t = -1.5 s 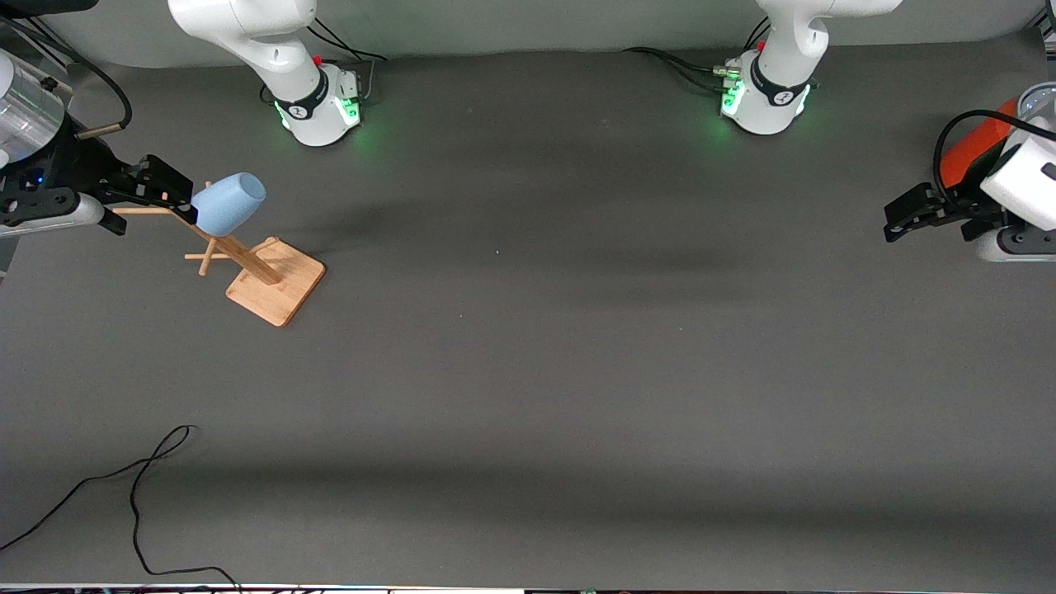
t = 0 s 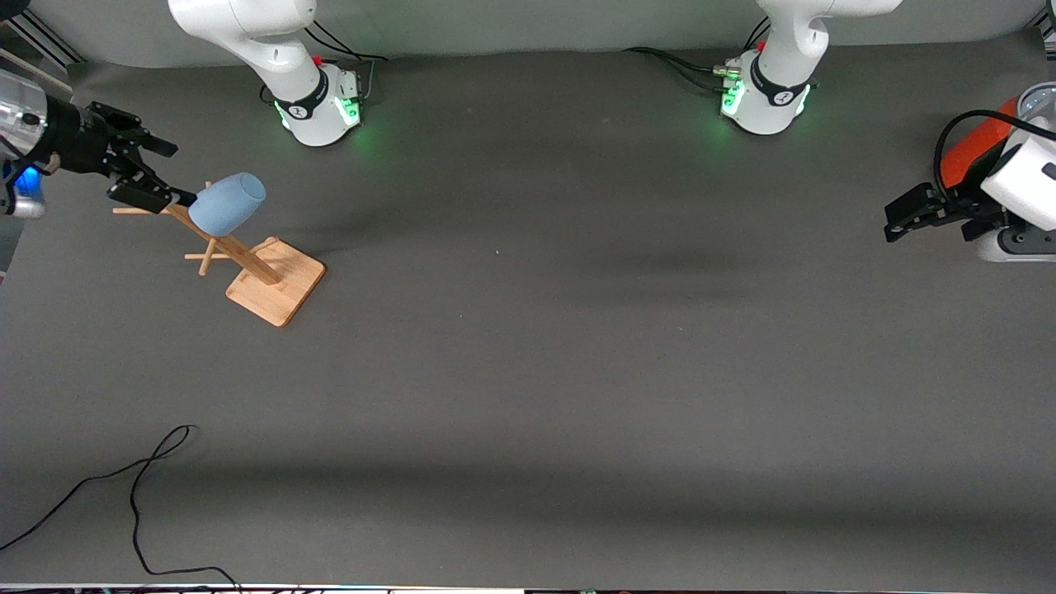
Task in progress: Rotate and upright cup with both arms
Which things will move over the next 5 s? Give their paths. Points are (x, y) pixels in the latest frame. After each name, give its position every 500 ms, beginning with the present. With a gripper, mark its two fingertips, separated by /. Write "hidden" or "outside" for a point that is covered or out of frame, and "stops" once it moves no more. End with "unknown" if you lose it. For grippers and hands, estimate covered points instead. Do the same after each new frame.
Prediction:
light blue cup: (228, 203) (228, 203) (228, 203) (228, 204) (228, 204) (227, 196) (235, 183) (309, 163) (451, 173) (522, 203) (552, 230)
robot's right gripper: (177, 153)/(195, 199) (210, 163)/(223, 205) (220, 176)/(233, 219) (227, 188)/(238, 228) (228, 191)/(238, 225) (225, 182)/(236, 216) (234, 170)/(241, 204) (306, 140)/(316, 176) (447, 149)/(466, 183) (523, 208)/(541, 241) (546, 212)/(564, 241)

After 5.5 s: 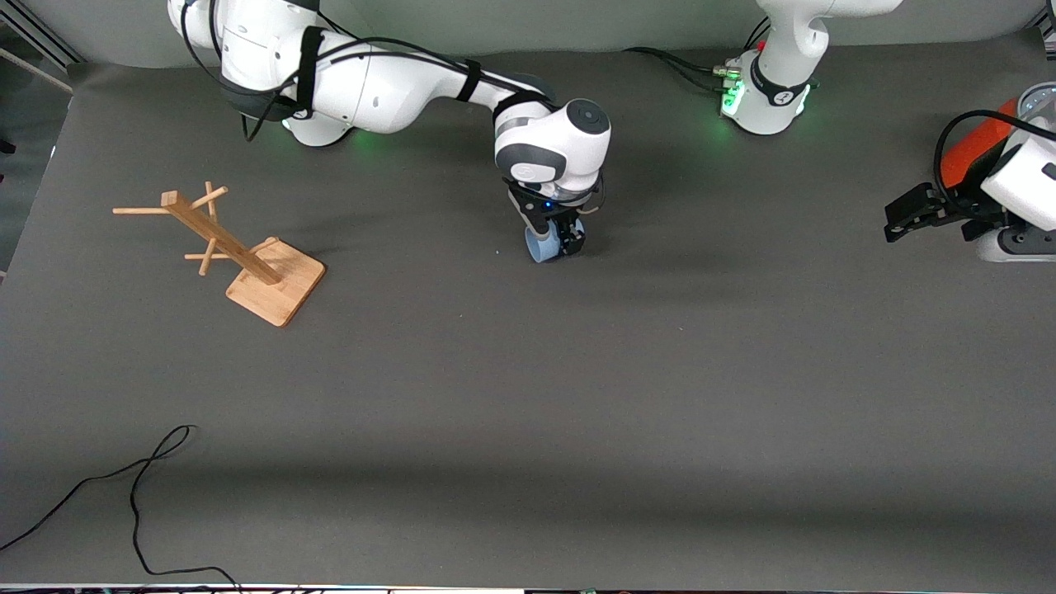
light blue cup: (553, 239) (553, 245) (555, 249) (558, 252) (561, 254) (567, 261) (575, 269) (581, 274) hidden hidden hidden
robot's left gripper: (891, 236)/(963, 234) (891, 236)/(963, 234) (890, 236)/(962, 234) (871, 234)/(940, 226) (803, 229)/(867, 213) (756, 230)/(818, 210) (710, 235)/(768, 210) (603, 277)/(651, 246) (567, 316)/(605, 285) (557, 298)/(589, 271) (569, 289)/(600, 261)
robot's right gripper: (544, 227)/(561, 253) (546, 225)/(566, 257) (552, 193)/(577, 228) (485, 164)/(524, 202) (471, 179)/(511, 215) (388, 233)/(434, 263) (203, 214)/(259, 234) (121, 216)/(180, 229) (114, 233)/(174, 241) (123, 232)/(183, 237) (117, 233)/(177, 232)

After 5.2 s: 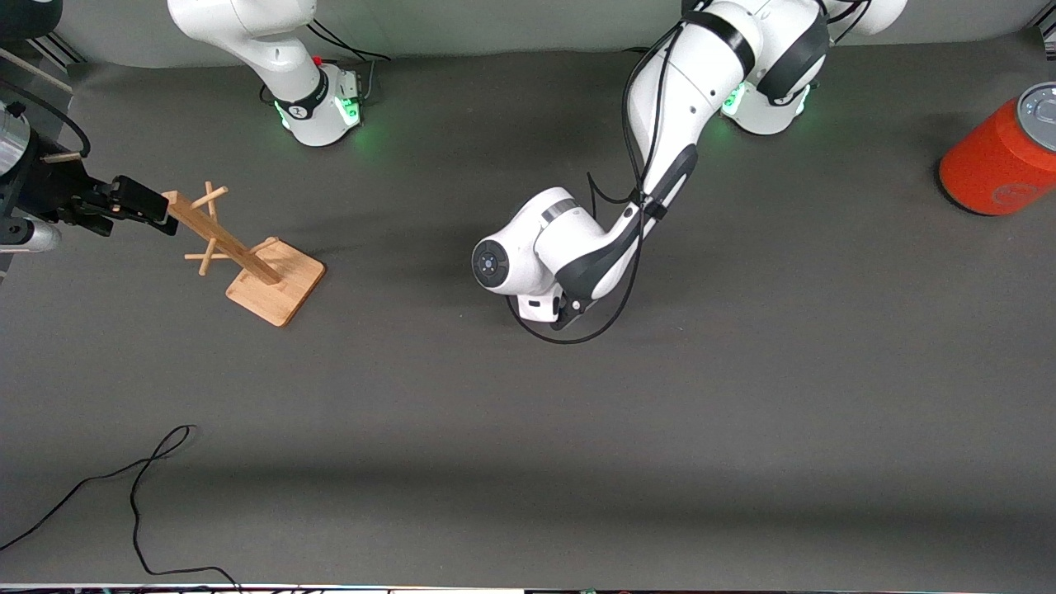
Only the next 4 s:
robot's left gripper: (571, 286)/(601, 259) (587, 268)/(593, 262) (586, 265)/(589, 263) (585, 254)/(589, 252) (590, 257)/(594, 256) (587, 261)/(591, 260) (581, 266)/(597, 259) (586, 243)/(632, 226) (731, 223)/(787, 208)

